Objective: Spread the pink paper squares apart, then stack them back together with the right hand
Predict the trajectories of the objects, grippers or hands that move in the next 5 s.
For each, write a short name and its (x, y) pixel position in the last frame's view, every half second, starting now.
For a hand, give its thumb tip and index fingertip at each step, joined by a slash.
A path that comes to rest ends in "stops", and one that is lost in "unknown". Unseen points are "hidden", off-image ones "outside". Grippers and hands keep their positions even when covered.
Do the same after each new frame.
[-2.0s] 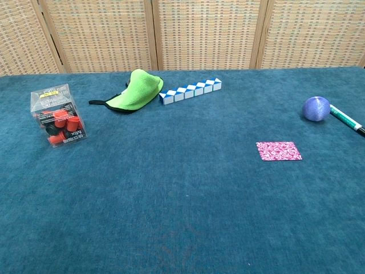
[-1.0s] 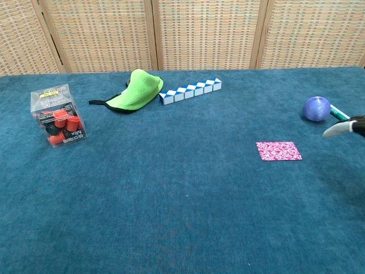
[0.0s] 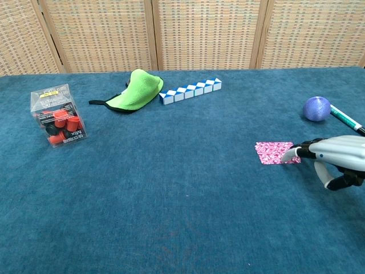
pink patterned paper square: (278, 155) (269, 183) (265, 194) stops
pink patterned paper square: (278, 152) (277, 156) (277, 158) (282, 161) (306, 175) (311, 179) stops
five-fingered robot hand: (317, 163)/(282, 160) (314, 181)/(272, 179) (307, 166)/(268, 165) (307, 159)/(273, 159) (337, 174)/(299, 170) (328, 157)/(295, 134) (296, 153)/(275, 130) (287, 154)/(270, 131) (288, 160)/(271, 137) (287, 163)/(270, 141) (287, 163)/(270, 141)

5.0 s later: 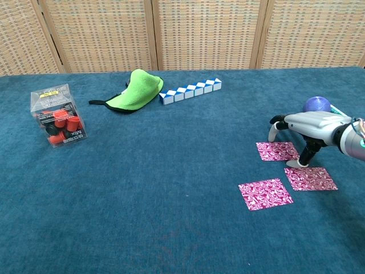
pink patterned paper square: (278, 151) (278, 152) (275, 157) (269, 175) (267, 187) (269, 190) (271, 194) stops
five-fingered robot hand: (287, 163)/(270, 141) (287, 162)/(272, 141) (285, 168)/(268, 146) (283, 187)/(261, 163) (283, 200)/(258, 175) (283, 203)/(260, 178) (285, 207)/(264, 183) (283, 204)/(264, 181) (287, 190)/(267, 166) (314, 183)/(293, 160) (320, 188)/(296, 161)

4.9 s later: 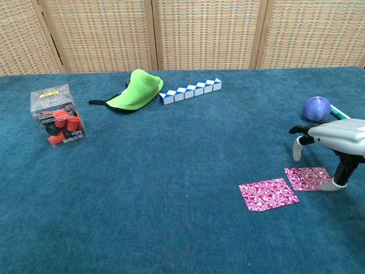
pink patterned paper square: (311, 179) (311, 179) (311, 179) (311, 181) (310, 179) (308, 175) (299, 180) (282, 183) (272, 186) stops
five-fingered robot hand: (320, 187)/(297, 160) (319, 191)/(295, 163) (317, 194)/(293, 166) (314, 193)/(296, 169) (313, 190)/(296, 166) (313, 186)/(297, 163) (304, 190)/(292, 169) (287, 192)/(276, 171) (276, 196)/(266, 175) (276, 198)/(262, 175) (276, 198)/(258, 173)

